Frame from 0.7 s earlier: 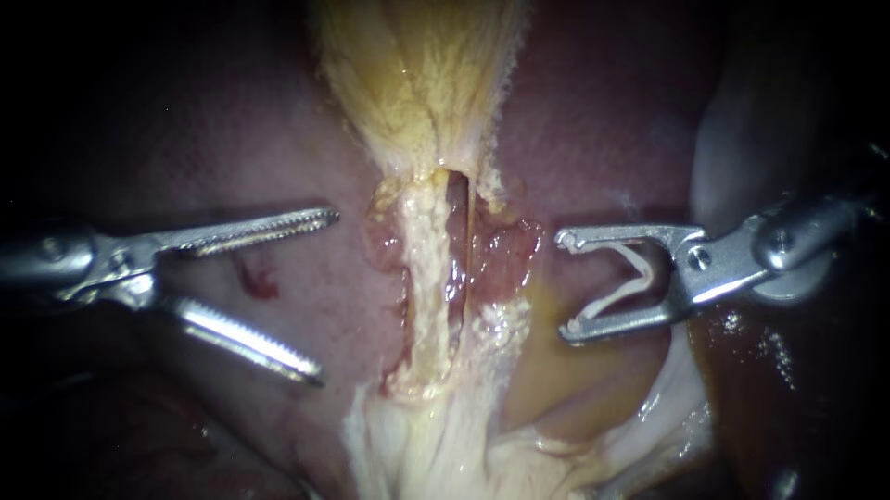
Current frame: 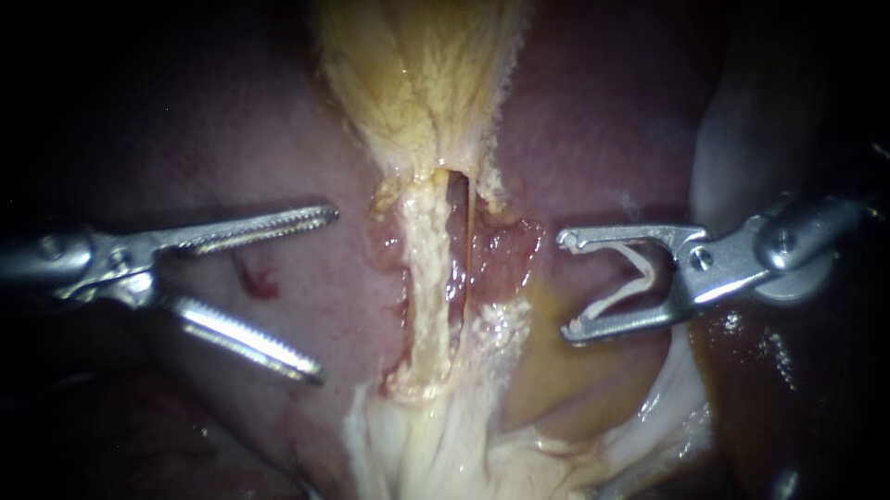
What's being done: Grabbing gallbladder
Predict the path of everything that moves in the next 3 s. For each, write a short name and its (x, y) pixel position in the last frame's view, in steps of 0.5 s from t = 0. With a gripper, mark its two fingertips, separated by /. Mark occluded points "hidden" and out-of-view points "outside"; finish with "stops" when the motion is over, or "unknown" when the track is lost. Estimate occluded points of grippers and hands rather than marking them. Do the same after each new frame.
left gripper: (337, 212)/(318, 376) (374, 183)/(369, 322) (412, 154)/(419, 267) (414, 176)/(410, 196) (380, 169)/(377, 187) (341, 163)/(338, 182) (318, 160)/(314, 179)

